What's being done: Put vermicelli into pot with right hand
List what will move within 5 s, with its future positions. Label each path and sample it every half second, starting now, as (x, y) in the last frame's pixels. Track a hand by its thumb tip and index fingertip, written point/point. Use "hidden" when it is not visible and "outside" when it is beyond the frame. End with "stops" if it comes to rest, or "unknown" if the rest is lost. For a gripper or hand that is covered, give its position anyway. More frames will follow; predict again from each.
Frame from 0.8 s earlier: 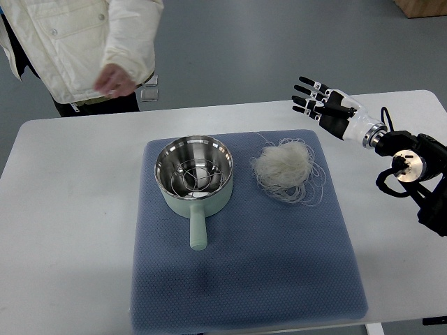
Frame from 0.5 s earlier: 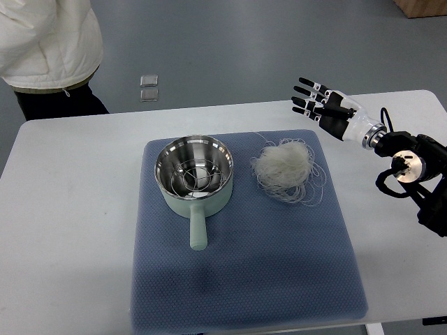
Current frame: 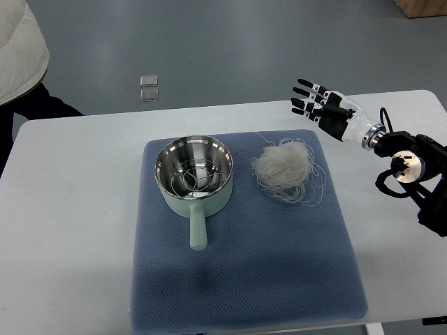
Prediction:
white vermicelli bundle: (286, 170) (286, 170) (286, 170) (286, 170) (286, 170) (287, 171) (269, 143) (246, 107) (191, 129) (196, 161) (196, 163)
right robot hand: (314, 112)/(298, 81) (312, 114)/(296, 82) (315, 110)/(296, 78) (284, 127)/(267, 87) (284, 160)/(254, 124) (297, 176)/(267, 144) (280, 146)/(257, 113) (255, 105)/(240, 70) (201, 127)/(180, 90) (209, 124)/(181, 95) (270, 104)/(256, 78)

